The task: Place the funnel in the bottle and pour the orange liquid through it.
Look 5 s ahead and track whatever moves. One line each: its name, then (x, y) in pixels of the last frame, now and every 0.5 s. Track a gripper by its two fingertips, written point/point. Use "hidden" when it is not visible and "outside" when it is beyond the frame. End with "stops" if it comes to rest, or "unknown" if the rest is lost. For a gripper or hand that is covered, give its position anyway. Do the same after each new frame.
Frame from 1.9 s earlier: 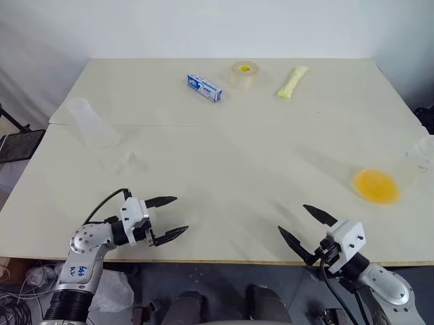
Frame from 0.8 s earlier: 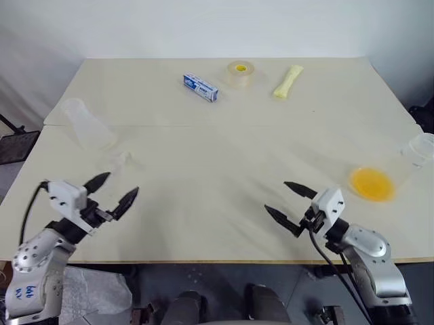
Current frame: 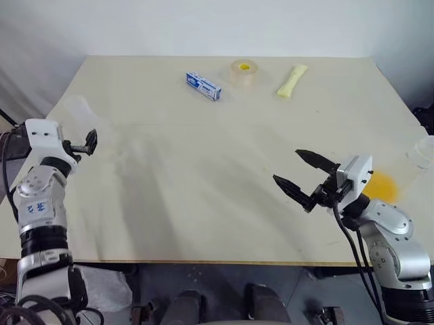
frosted plastic conical flask: (93, 125) (93, 125) (95, 121) (121, 100) (213, 125) (247, 160) (256, 173) stops
left gripper: (57, 127)/(95, 129) (66, 116)/(101, 118) (69, 106)/(96, 107) (97, 80)/(124, 86) (208, 102)/(219, 118) (248, 135)/(254, 157) (258, 147)/(266, 177) (241, 133)/(252, 159) (165, 141)/(184, 160) (98, 163)/(127, 174) (79, 153)/(109, 162)
right gripper: (273, 175)/(295, 150) (274, 170)/(297, 144) (273, 169)/(296, 142) (281, 165)/(306, 138) (294, 193)/(313, 164) (299, 204)/(320, 176) (299, 206)/(322, 178) (301, 207)/(322, 178) (299, 201)/(318, 173) (299, 204)/(317, 177) (298, 203)/(317, 177)

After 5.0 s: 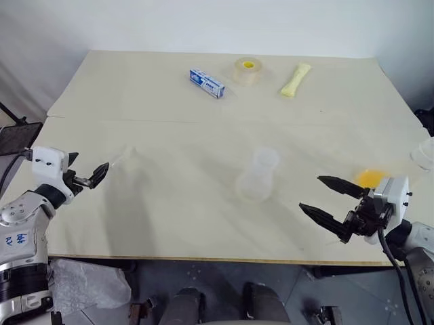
clear plastic funnel: (119, 160) (119, 160) (119, 160) (122, 157) (147, 127) (199, 115) (235, 122) (248, 134) (252, 143) (264, 148) (266, 149)
left gripper: (79, 153)/(109, 162) (104, 142)/(128, 158) (113, 141)/(125, 151) (120, 142)/(126, 147) (143, 114)/(148, 116) (191, 103)/(196, 107) (230, 112)/(234, 116) (247, 122)/(250, 128) (250, 133)/(253, 139) (263, 135)/(266, 144) (267, 129)/(270, 149)
right gripper: (298, 203)/(317, 177) (299, 209)/(319, 183) (299, 207)/(319, 180) (297, 205)/(317, 179) (296, 202)/(316, 176) (300, 198)/(322, 172) (301, 200)/(323, 175) (300, 204)/(325, 178) (302, 205)/(328, 180) (303, 205)/(330, 180) (303, 208)/(331, 184)

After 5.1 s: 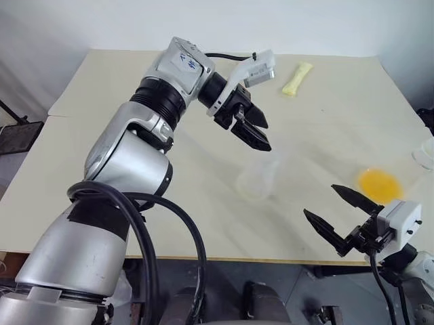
large clear bottle: (397, 171) (397, 171) (397, 171) (397, 171) (397, 171) (397, 171) (397, 169) (401, 161) (361, 127) (347, 112) (339, 103)
left gripper: (268, 127)/(271, 150) (236, 117)/(240, 141) (212, 130)/(217, 157) (211, 141)/(215, 170) (209, 151)/(213, 183) (209, 156)/(213, 188) (208, 157)/(212, 189) (207, 157)/(211, 190) (214, 144)/(217, 176) stops
right gripper: (303, 209)/(331, 185) (327, 203)/(362, 184) (354, 193)/(391, 181) (379, 181)/(409, 174) (405, 169)/(428, 167) (412, 157)/(433, 157) (409, 144)/(433, 145) (407, 134)/(433, 131) (349, 105)/(390, 92) (321, 99)/(351, 97) (305, 97)/(316, 119)

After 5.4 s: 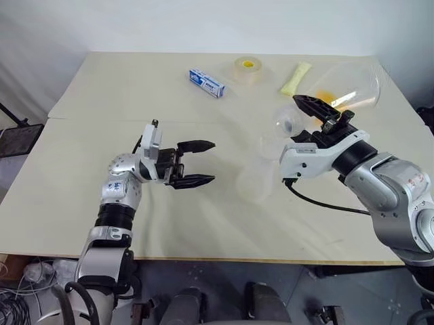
large clear bottle: (334, 97) (332, 99) (332, 93) (330, 91) (328, 89) (326, 87) (325, 85) (326, 82) (360, 90) (363, 135) (364, 151)
left gripper: (216, 145)/(216, 177) (218, 143)/(218, 175) (218, 140)/(218, 172) (219, 139)/(219, 172) (219, 139)/(219, 171) (220, 139)/(220, 171) (221, 138)/(221, 170) (221, 137)/(221, 169) (222, 137)/(223, 169) (222, 137)/(225, 168) (219, 135)/(226, 161)
right gripper: (293, 96)/(290, 135) (285, 105)/(290, 142) (287, 104)/(294, 139) (282, 104)/(292, 139) (280, 105)/(291, 139) (279, 106)/(291, 138) (278, 105)/(291, 138) (279, 100)/(291, 135) (333, 73)/(318, 107) (361, 109)/(384, 115) (363, 121)/(407, 122)

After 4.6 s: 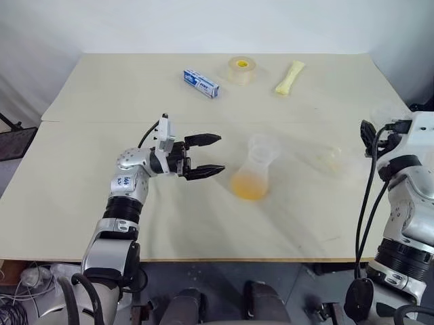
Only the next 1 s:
right gripper: (363, 120)/(398, 119) (363, 121)/(409, 123) (349, 109)/(391, 89)

